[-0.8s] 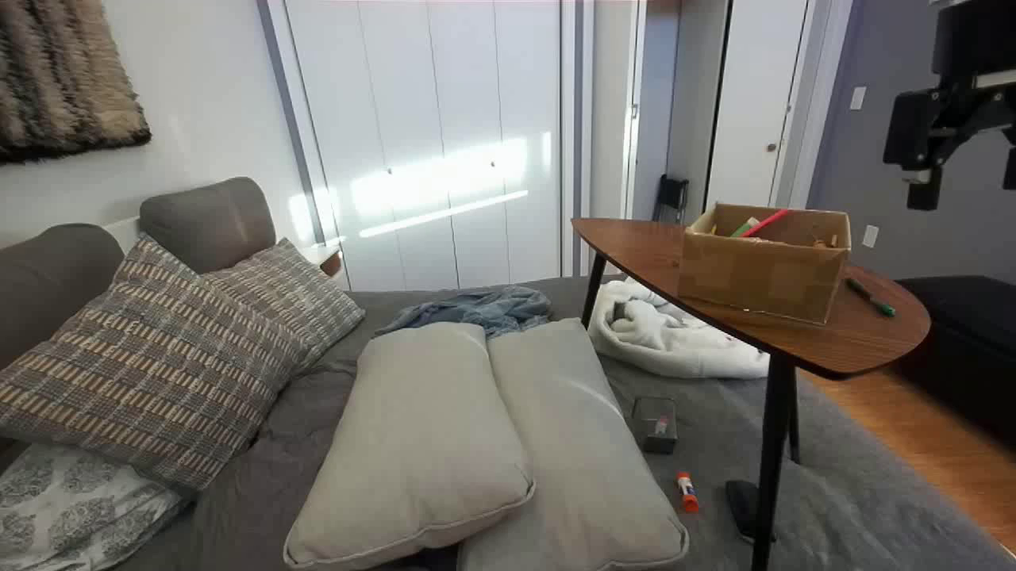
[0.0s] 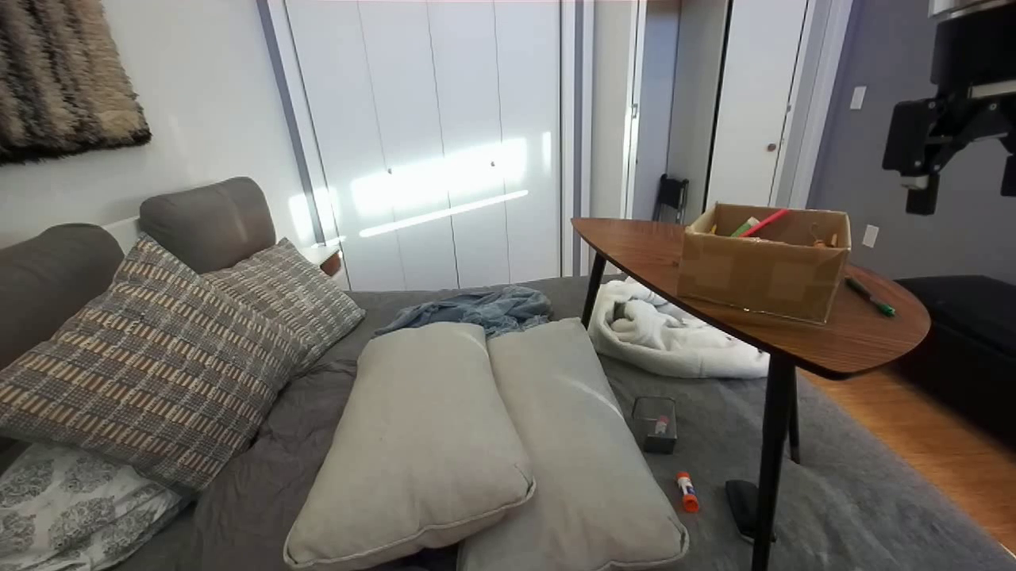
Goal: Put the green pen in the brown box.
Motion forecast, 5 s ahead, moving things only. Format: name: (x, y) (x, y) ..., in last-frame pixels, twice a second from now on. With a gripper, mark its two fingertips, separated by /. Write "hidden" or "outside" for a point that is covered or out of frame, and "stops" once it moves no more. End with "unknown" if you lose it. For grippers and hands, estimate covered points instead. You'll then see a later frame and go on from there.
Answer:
green pen: (870, 297) (870, 297) (870, 297) (870, 297) (870, 297) (870, 297) (870, 297) (873, 298) (887, 298) (940, 288) (995, 219)
gripper: (1014, 197)/(923, 214) (957, 221)/(892, 232) (961, 264)/(910, 271) (947, 281)/(898, 285) (929, 288)/(879, 289) (913, 289)/(866, 291) (905, 294)/(859, 295) (892, 299)/(865, 300) (890, 301)/(884, 301) (940, 294)/(932, 294) (1003, 226)/(994, 228)

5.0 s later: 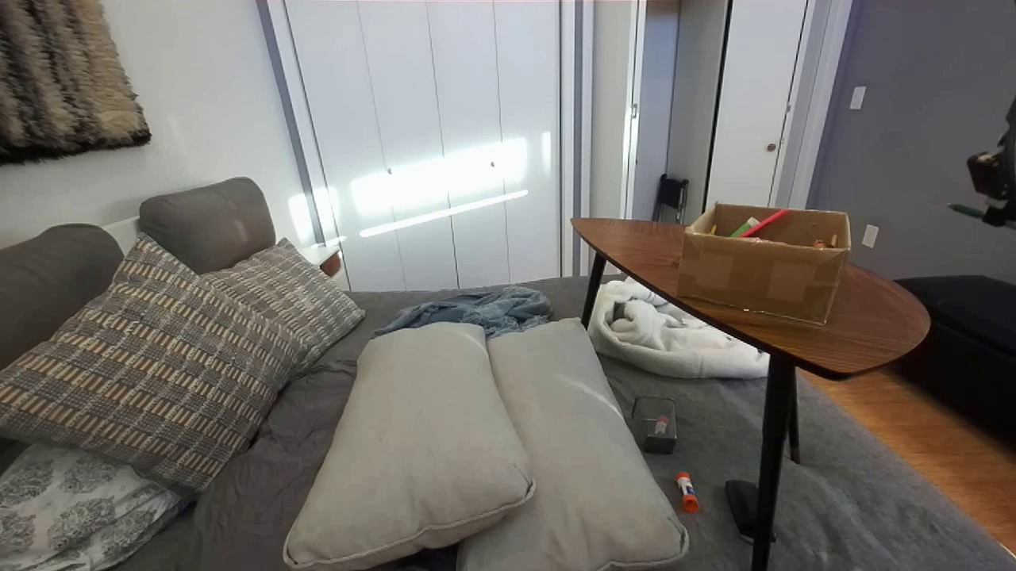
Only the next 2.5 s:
green pen: (995, 219) (939, 165) (849, 190) (789, 206) hidden hidden
gripper: (1003, 226)/(994, 228) (941, 166)/(933, 167) (828, 174)/(821, 173) (810, 179)/(786, 176) (877, 119)/(820, 111) (969, 76)/(893, 73)

